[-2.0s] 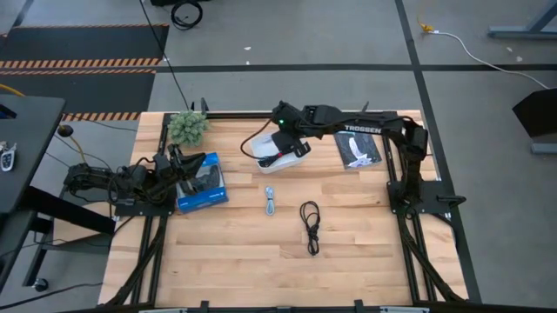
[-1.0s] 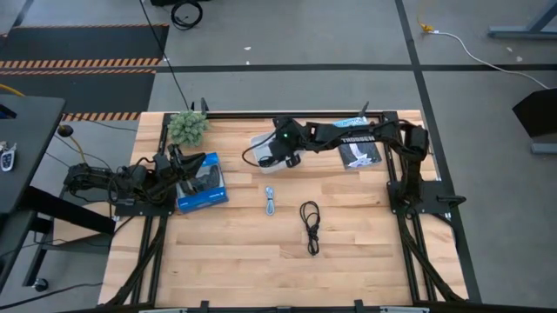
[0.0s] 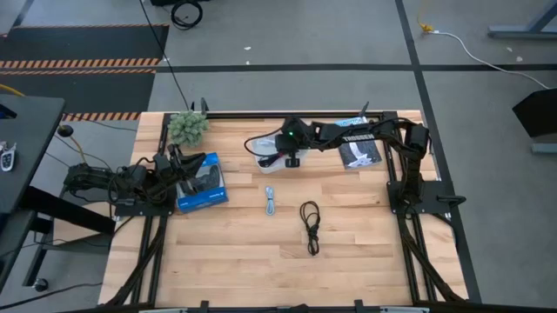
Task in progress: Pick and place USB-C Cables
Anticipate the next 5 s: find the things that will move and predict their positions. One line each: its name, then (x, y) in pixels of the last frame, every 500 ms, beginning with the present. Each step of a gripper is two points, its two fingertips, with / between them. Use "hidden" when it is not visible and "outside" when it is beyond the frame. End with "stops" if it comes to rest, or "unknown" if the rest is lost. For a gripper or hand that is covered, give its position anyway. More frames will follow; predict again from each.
robot's right gripper: (279, 144)/(279, 142) (284, 149)/(284, 147) (286, 153)/(286, 146) (282, 144)/(283, 135) (274, 152)/(274, 143) (263, 142)/(265, 132) (268, 117)/(271, 105) (283, 109)/(286, 98) (293, 135)/(294, 125) (303, 159)/(303, 149) (294, 193)/(292, 184)

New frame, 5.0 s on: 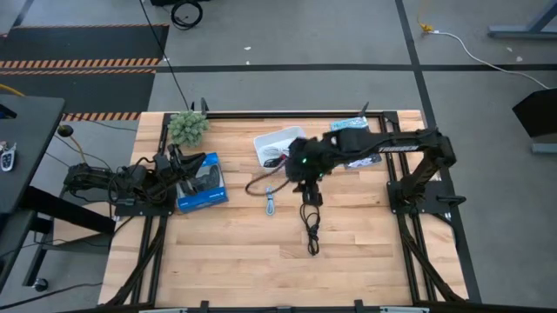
black bundled cable: (311, 228) (311, 228) (311, 228) (311, 228) (311, 228) (303, 222) (290, 213) (275, 192) (265, 173) (267, 151) (271, 129)
robot's right gripper: (294, 193)/(292, 184) (294, 222)/(291, 213) (305, 224)/(301, 215) (316, 226)/(311, 216) (323, 229)/(314, 220) (319, 226)/(317, 224) (303, 217)/(303, 217) (284, 192)/(284, 191) (275, 175)/(274, 175) (272, 161)/(272, 160) (275, 139)/(275, 138)

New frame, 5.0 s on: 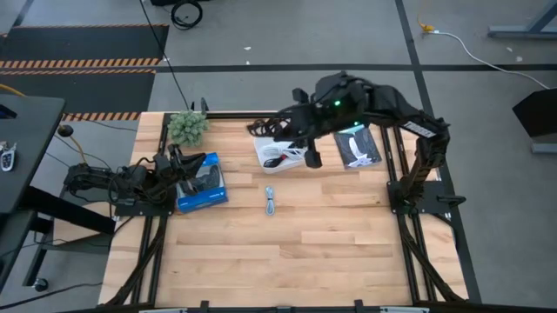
black bundled cable: (271, 129) (280, 103) (281, 96) (280, 112) (277, 130) (276, 140) (279, 144) (282, 140) (282, 140) (284, 146) (285, 147)
robot's right gripper: (275, 139)/(275, 138) (279, 116)/(279, 115) (285, 105)/(285, 105) (279, 124)/(279, 124) (278, 139)/(278, 138) (277, 148)/(277, 147) (279, 146)/(279, 145) (284, 141)/(284, 141) (283, 143)/(283, 143) (284, 148)/(284, 148) (286, 152)/(286, 150)

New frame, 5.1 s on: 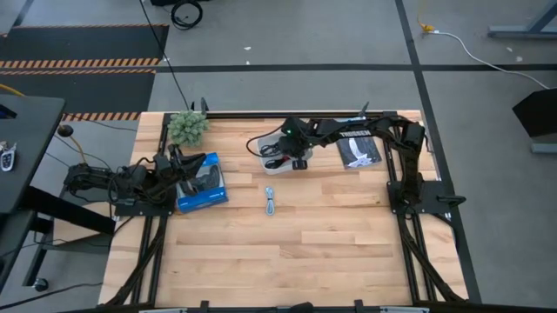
robot's right gripper: (287, 152)/(287, 148) (293, 150)/(293, 144) (268, 141)/(268, 138) (276, 154)/(276, 153) (273, 146)/(273, 145) (275, 145)/(275, 145) (273, 143)/(273, 143) (266, 177)/(266, 172) (275, 203)/(270, 190) (259, 207)/(254, 195) (275, 207)/(268, 198)

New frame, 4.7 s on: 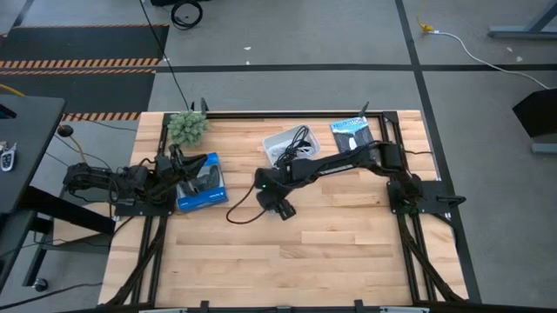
light blue cable: (270, 201) hidden hidden (271, 199) (272, 198) (269, 195) (262, 187) (261, 167) (266, 129) (282, 95) (283, 103)
robot's right gripper: (270, 209)/(263, 198) (273, 206)/(267, 198) (274, 199)/(269, 192) (273, 191)/(268, 183) (273, 191)/(267, 186) (273, 190)/(273, 189) (273, 185)/(272, 184) (266, 162)/(265, 161) (278, 128)/(278, 127) (288, 103)/(289, 102) (297, 106)/(297, 105)

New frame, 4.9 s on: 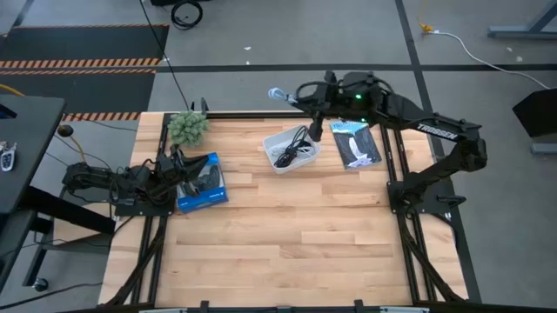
light blue cable: (283, 96) (282, 123) (280, 144) hidden hidden hidden (280, 151) stops
robot's right gripper: (293, 101)/(294, 100) (306, 124)/(306, 123) (294, 135)/(294, 134) (289, 138)/(289, 138) (288, 146)/(286, 144) (286, 144)/(283, 138) (272, 122)/(272, 114) (281, 106)/(284, 97) (310, 97)/(313, 87) (358, 82)/(360, 72) (388, 85)/(388, 82)

